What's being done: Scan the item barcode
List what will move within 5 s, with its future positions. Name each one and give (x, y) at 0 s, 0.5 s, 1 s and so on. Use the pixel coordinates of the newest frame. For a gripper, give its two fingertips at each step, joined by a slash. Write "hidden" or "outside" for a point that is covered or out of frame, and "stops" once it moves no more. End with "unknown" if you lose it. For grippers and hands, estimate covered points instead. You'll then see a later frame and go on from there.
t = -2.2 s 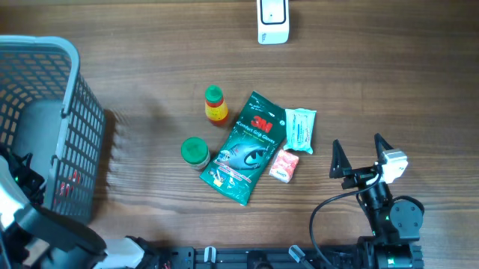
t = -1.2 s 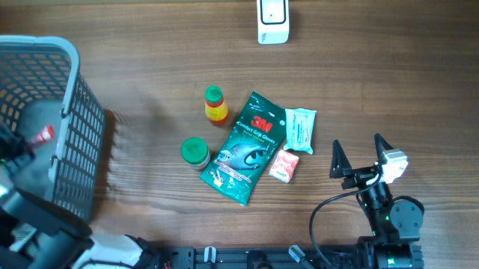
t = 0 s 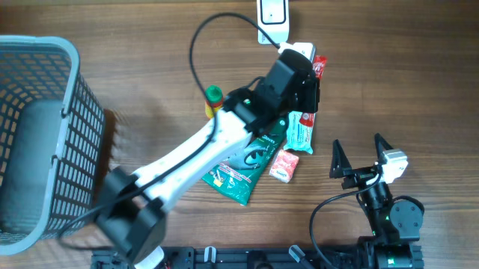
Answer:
red stick sachet: (313, 91) (321, 117) (329, 134) stops
robot's left gripper: (316, 86)/(316, 86) (323, 119)/(323, 119) (280, 63)/(280, 63) (219, 21)/(236, 26) (5, 45)/(79, 41) outside outside outside outside outside outside/(26, 222)
robot's right gripper: (336, 141)/(374, 135) (336, 141)/(374, 135) (336, 141)/(374, 135) (336, 141)/(374, 135) (336, 141)/(374, 135) (336, 141)/(374, 135) (336, 141)/(374, 135) (336, 141)/(374, 135) (335, 140)/(361, 134) (320, 95)/(347, 96) (304, 119)/(327, 133)

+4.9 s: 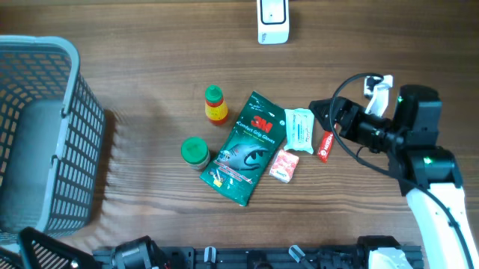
small pink tissue pack: (284, 166) (284, 166) (284, 166) (284, 166) (284, 166) (284, 166) (284, 167) (277, 172) (254, 169) (271, 188) (278, 179)
robot's left gripper: outside/(20, 225) (1, 226)/(30, 219) outside/(26, 223) outside/(25, 223) outside/(25, 223) outside/(25, 223) outside/(25, 223) (0, 226)/(27, 221) (0, 226)/(27, 221) (3, 224)/(30, 221) (15, 219)/(40, 212)
robot's right gripper: (311, 105)/(334, 116) (278, 146)/(307, 154) (274, 136)/(307, 140) (277, 134)/(311, 138) (279, 136)/(313, 140) (281, 148)/(310, 143) (273, 159)/(290, 151) (284, 159)/(285, 159) (256, 167)/(257, 168) (277, 188)/(278, 190) (287, 180)/(287, 181)

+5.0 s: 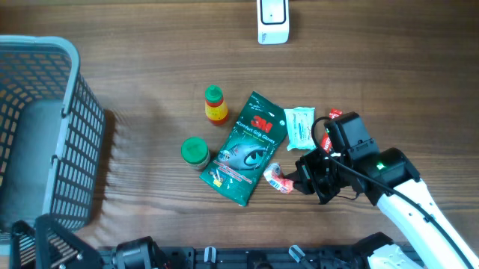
small pink tissue pack: (278, 179) (282, 177) (281, 150) (276, 85) (271, 19) (283, 4) hidden hidden hidden hidden hidden
light teal wipes packet: (300, 129) (300, 129) (300, 129) (300, 129) (300, 129) (300, 129) (300, 129) (300, 129) (300, 129) (301, 130) (310, 149)
green 3M gloves package: (245, 149) (245, 149) (245, 149) (245, 149) (245, 149) (245, 149) (245, 149) (245, 149) (245, 149) (245, 149) (251, 158)
robot's left gripper: (15, 219)/(40, 212) (74, 231)/(96, 203) (85, 243)/(107, 211) stops
robot's right gripper: (287, 180)/(287, 181) (290, 177)/(291, 180) (296, 156)/(298, 158) (281, 68)/(283, 69) outside outside outside outside (287, 76)/(322, 85) (287, 131)/(315, 128) (296, 151)/(325, 147)

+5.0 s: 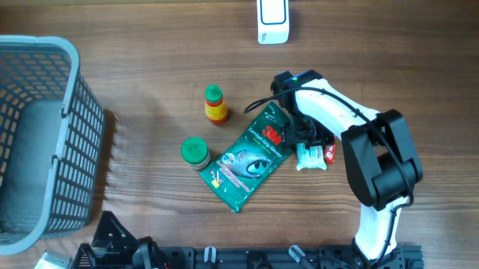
light teal wipes packet: (310, 149) (311, 149) (296, 161) (264, 176) (282, 148) (280, 146) (278, 150) (277, 152) (276, 154) (271, 156) (261, 161)
green 3M gloves package: (251, 158) (251, 158) (242, 162) (241, 162) (241, 162) (241, 163) (239, 163) (239, 163) (238, 163) (237, 164) (236, 168)
robot's right gripper: (296, 151)/(325, 147) (295, 144)/(314, 141) (296, 152)/(298, 151) (253, 177)/(253, 177) (280, 131)/(282, 131) (285, 125)/(285, 125) (279, 139)/(279, 139) (279, 139)/(279, 139) (273, 144)/(288, 142) (274, 158)/(293, 151) (269, 166)/(271, 166)

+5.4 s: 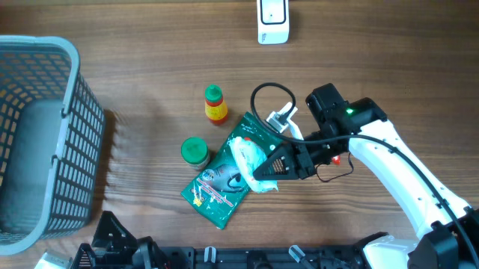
light teal wipes packet: (252, 164) (250, 155) (260, 122) (263, 33) (280, 7) hidden (470, 93) (478, 109) hidden hidden hidden
robot's right gripper: (255, 175)/(255, 175) (255, 174)/(254, 172) (272, 121)/(274, 120) (269, 46)/(271, 45) (292, 22)/(295, 21) (294, 25)/(296, 24) (448, 77)/(451, 78) outside (352, 54)/(386, 73) (331, 75)/(374, 80) (320, 145)/(357, 148)

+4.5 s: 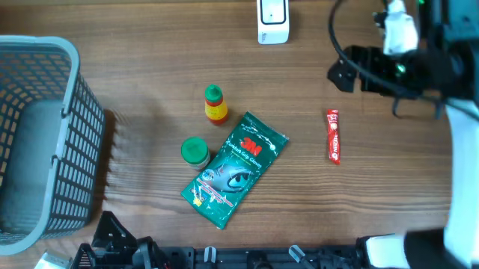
red stick sachet: (333, 137) (335, 137) (338, 138) (328, 142) (279, 153) (261, 147) (248, 116) (246, 102) (250, 104) (249, 54) (260, 102)
robot's right gripper: (331, 75)/(374, 80) (320, 145)/(357, 148) (325, 138)/(348, 142) (334, 144)/(335, 144) (283, 161)/(283, 161) (260, 158)/(260, 158) (245, 130)/(244, 129) (247, 112)/(247, 112) (246, 96)/(246, 96) (246, 63)/(246, 63) (273, 81)/(283, 87)

